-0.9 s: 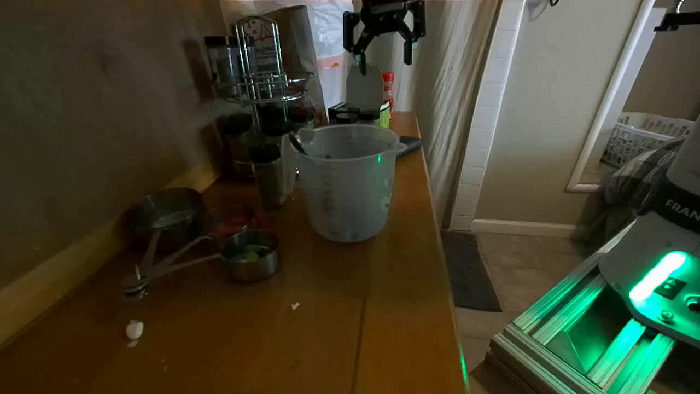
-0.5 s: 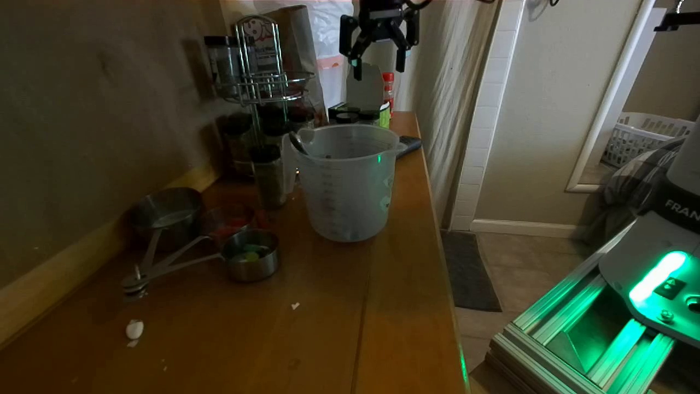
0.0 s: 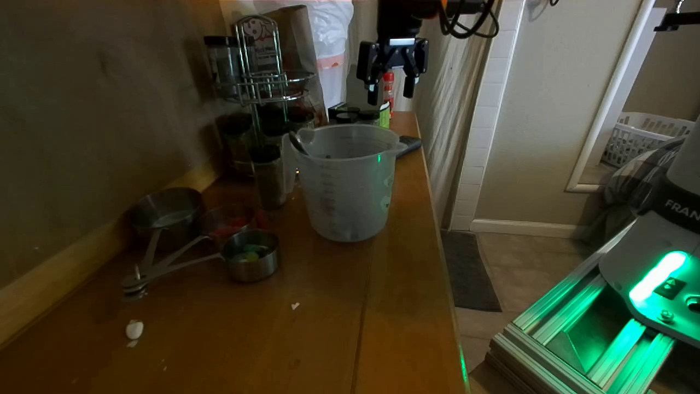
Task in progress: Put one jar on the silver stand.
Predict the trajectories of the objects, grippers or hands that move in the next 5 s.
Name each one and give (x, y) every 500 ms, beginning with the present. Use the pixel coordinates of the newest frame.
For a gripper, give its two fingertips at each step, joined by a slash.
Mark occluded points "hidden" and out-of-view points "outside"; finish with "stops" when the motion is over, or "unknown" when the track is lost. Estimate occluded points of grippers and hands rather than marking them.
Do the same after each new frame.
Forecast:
glass spice jar with black lid: (369, 139) (369, 139) (369, 139) (369, 139) (369, 139) (369, 139) (369, 139) (367, 119) (368, 63) (330, 23) (303, 35)
gripper: (406, 97)/(374, 104) (409, 100)/(377, 106) (409, 100)/(377, 107) (401, 115)/(370, 122) (389, 123)/(360, 129) (383, 122)/(358, 128) (377, 126)/(362, 129) (371, 116)/(356, 120) (378, 55)/(364, 59) (336, 4)/(323, 6) (310, 28)/(297, 30)

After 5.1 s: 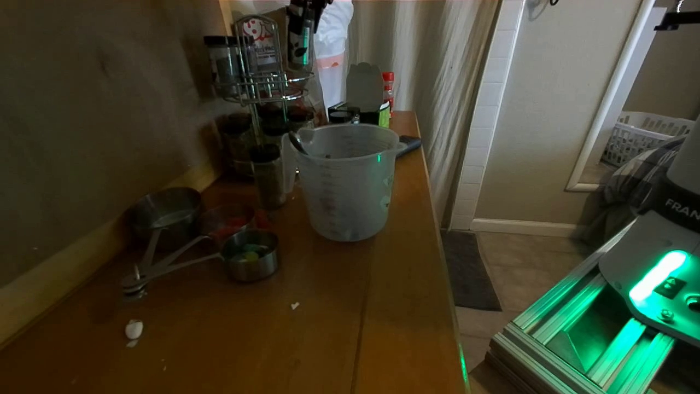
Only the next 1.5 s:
glass spice jar with black lid: (300, 37) (297, 47) (295, 57) (293, 63)
gripper: (309, 31)/(295, 33) (307, 54)/(294, 56) (308, 47)/(285, 49) (310, 29)/(284, 29)

